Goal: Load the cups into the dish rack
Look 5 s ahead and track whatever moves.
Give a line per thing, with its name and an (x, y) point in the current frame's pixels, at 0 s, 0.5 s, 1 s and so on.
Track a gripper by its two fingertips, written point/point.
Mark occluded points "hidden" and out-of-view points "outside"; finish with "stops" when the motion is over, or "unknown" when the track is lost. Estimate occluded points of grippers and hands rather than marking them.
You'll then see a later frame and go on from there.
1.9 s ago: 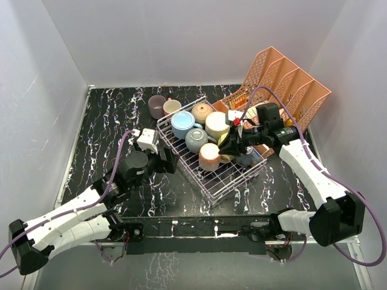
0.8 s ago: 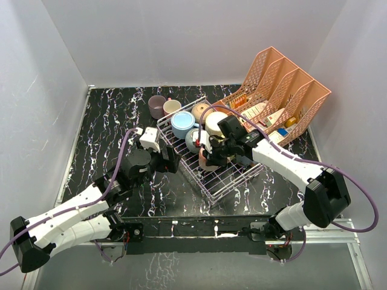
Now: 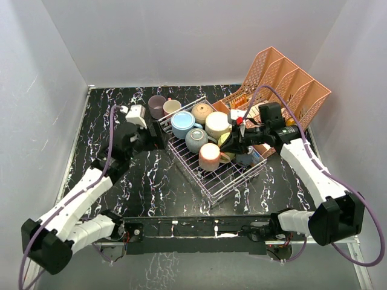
purple mug: (157, 107) (157, 107) (157, 107) (157, 107) (157, 107) (157, 107) (139, 108) (133, 123) (144, 136) (155, 143) (172, 151)
robot's left gripper: (151, 136)/(169, 135) (141, 120)/(151, 112) (135, 111)/(144, 102) (142, 105)/(154, 99) (146, 106)/(152, 104) (148, 107)/(149, 107) (128, 109)/(129, 109) (121, 125)/(122, 124) (134, 136)/(134, 135) (146, 139)/(147, 139) (166, 143)/(167, 144)
robot's right gripper: (219, 150)/(219, 148) (229, 150)/(229, 147) (230, 151)/(230, 149) (230, 151)/(230, 148) (230, 150)/(231, 148) (230, 150)/(231, 148) (230, 151)/(231, 149) (230, 156)/(230, 153) (233, 148)/(233, 144) (229, 145)/(228, 140) (229, 140)/(229, 135)

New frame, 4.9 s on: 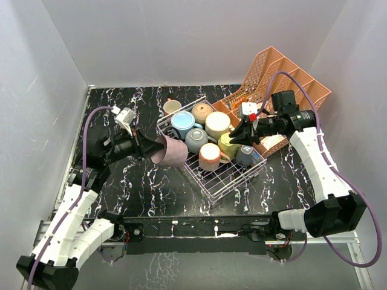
purple mug: (170, 150) (186, 155) (187, 156) (187, 161) (189, 169) (190, 173) (192, 174) (192, 175) (197, 171) (201, 164) (204, 159)
robot's left gripper: (163, 144)/(163, 145) (180, 142)/(181, 143) (185, 145)/(186, 146) (183, 142)/(184, 144) (186, 152)/(186, 153) (185, 163)/(186, 164) (186, 165)/(187, 166) (188, 164)/(188, 165) (188, 159)/(190, 162) (175, 151)/(184, 160) (178, 151)/(188, 161)
robot's right gripper: (229, 141)/(228, 136) (229, 137)/(229, 132) (232, 136)/(232, 130) (230, 146)/(229, 134) (222, 153)/(219, 134) (215, 151)/(209, 132) (203, 163)/(197, 153) (198, 163)/(196, 158) (199, 159)/(197, 156) (202, 153)/(201, 151) (201, 144)/(200, 142)

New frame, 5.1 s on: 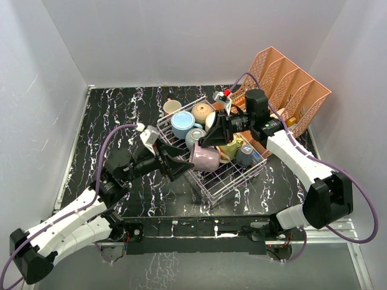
purple mug: (204, 158) (206, 157) (204, 158) (193, 161) (187, 164) (188, 161) (187, 166) (187, 170) (187, 173) (188, 176) (195, 176)
robot's left gripper: (185, 151)/(194, 163) (200, 156)/(204, 164) (207, 162)/(207, 162) (194, 161)/(194, 162) (186, 169)/(186, 169) (186, 161)/(186, 161) (185, 166)/(184, 166) (186, 167)/(186, 166) (187, 170)/(187, 169) (189, 170)/(186, 167) (186, 161)/(183, 164)
robot's right gripper: (201, 144)/(200, 142) (201, 142)/(200, 141) (202, 144)/(202, 142) (212, 140)/(210, 117) (221, 139)/(218, 111) (211, 147)/(206, 129) (199, 151)/(194, 144) (193, 159)/(188, 154) (191, 160)/(189, 158) (190, 161)/(189, 160) (199, 164)/(198, 162)

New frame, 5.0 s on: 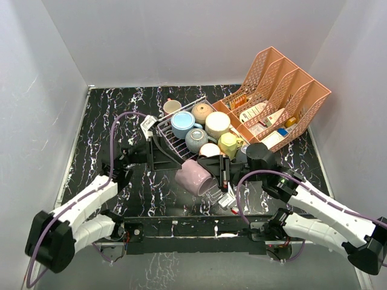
purple mug: (194, 177) (201, 165) (208, 153) (213, 158) (219, 163) (224, 168) (227, 170) (226, 171) stops
robot's left gripper: (186, 163)/(182, 165) (159, 144)/(169, 151) (147, 147)/(161, 151) (144, 148)/(158, 151) (145, 150)/(159, 153) (146, 151)/(159, 154) (146, 151)/(160, 153) (147, 151)/(160, 153) (147, 151)/(160, 153) (150, 150)/(162, 151) (152, 149)/(164, 149)
robot's right gripper: (198, 163)/(197, 162) (206, 161)/(205, 158) (221, 151)/(220, 147) (229, 159)/(228, 156) (232, 165)/(231, 162) (236, 167)/(235, 164) (239, 169)/(238, 166) (239, 168)/(238, 164) (240, 170)/(236, 159) (224, 173)/(221, 165) (211, 177)/(210, 174)

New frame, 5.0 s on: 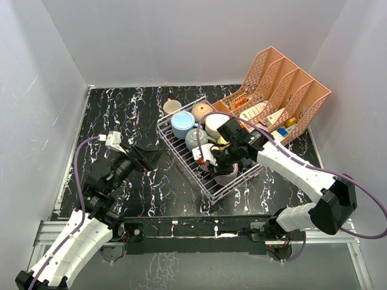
purple mug: (226, 173) (230, 171) (233, 169) stops
pink mug with cream interior: (172, 109) (172, 109) (172, 109) (172, 109) (172, 109) (172, 109) (172, 109) (171, 108) (165, 109) (138, 109) (145, 122)
robot's left gripper: (152, 149)/(164, 149) (153, 149)/(165, 149) (153, 150)/(166, 149) (151, 138)/(169, 138) (147, 111)/(162, 108) (149, 106)/(159, 102) (157, 103)/(165, 103) (162, 106)/(165, 106) (160, 107)/(161, 107) (122, 107)/(123, 107) (132, 124)/(133, 124)
robot's right gripper: (211, 177)/(210, 173) (219, 179)/(219, 176) (220, 178)/(220, 173) (207, 166)/(205, 161) (222, 150)/(222, 144) (228, 151)/(228, 144) (228, 151)/(229, 144) (228, 151)/(229, 144) (229, 151)/(230, 143) (231, 150)/(231, 143) (231, 157)/(231, 148)

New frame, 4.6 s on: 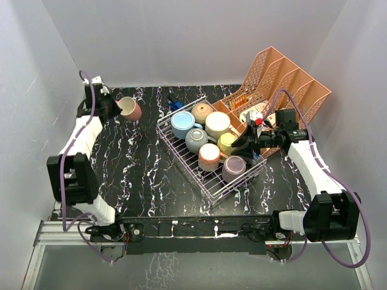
pink mug with cream interior: (129, 109) (151, 127) (172, 146) (184, 156) (189, 159) (191, 161) (194, 160) (203, 153) (204, 152) (201, 157) (206, 157)
robot's left gripper: (119, 109)/(120, 109) (139, 124)/(139, 124) (161, 138)/(161, 138) (176, 146)/(176, 146) (181, 148)/(181, 149) (183, 149)/(183, 150) (180, 145)/(183, 150) (166, 145)/(173, 156) (175, 147)/(180, 165) (188, 148)/(187, 163) (201, 163)/(200, 166)
robot's right gripper: (230, 152)/(231, 145) (231, 153)/(231, 143) (216, 139)/(213, 124) (205, 140)/(202, 130) (194, 146)/(192, 142) (191, 147)/(191, 147) (195, 147)/(194, 147) (199, 145)/(199, 145) (200, 148)/(200, 147) (200, 157)/(199, 156) (201, 158)/(200, 157)

